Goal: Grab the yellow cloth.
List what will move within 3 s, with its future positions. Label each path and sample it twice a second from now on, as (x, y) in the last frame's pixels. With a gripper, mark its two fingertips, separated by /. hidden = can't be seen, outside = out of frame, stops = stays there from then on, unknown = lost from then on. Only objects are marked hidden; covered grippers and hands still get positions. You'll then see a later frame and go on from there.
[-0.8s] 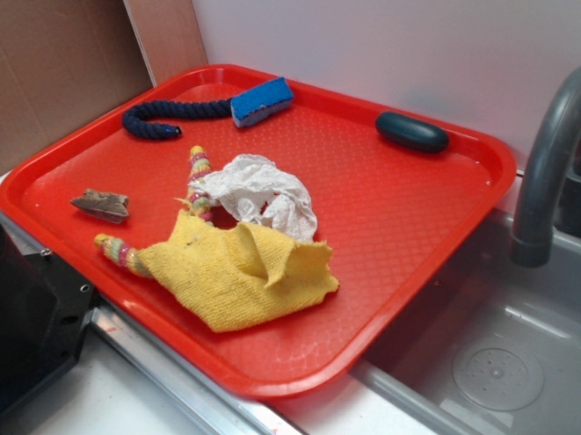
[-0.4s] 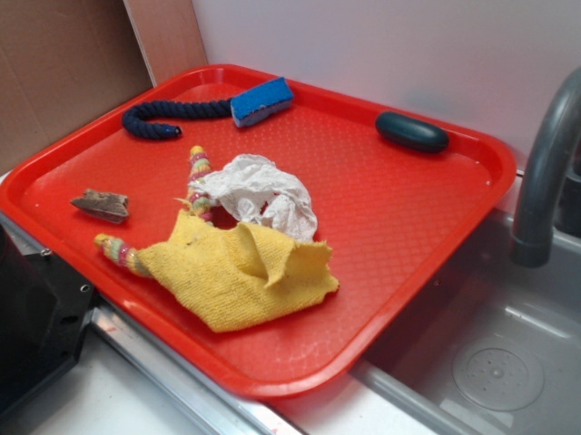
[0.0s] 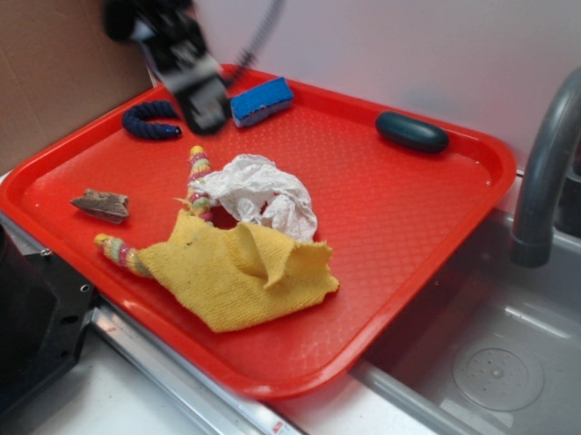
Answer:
yellow cloth: (238, 271) (239, 271) (241, 271) (237, 269) (186, 245) (122, 119) (83, 43)
crumpled white paper towel: (266, 207) (266, 207) (269, 208) (269, 205) (254, 200) (258, 206) (260, 209)
robot's right gripper: (182, 93)/(210, 132) (264, 227)/(246, 297) (259, 264)/(246, 326) (255, 275)/(247, 323) (204, 244)/(203, 265) (129, 151)/(136, 164) outside

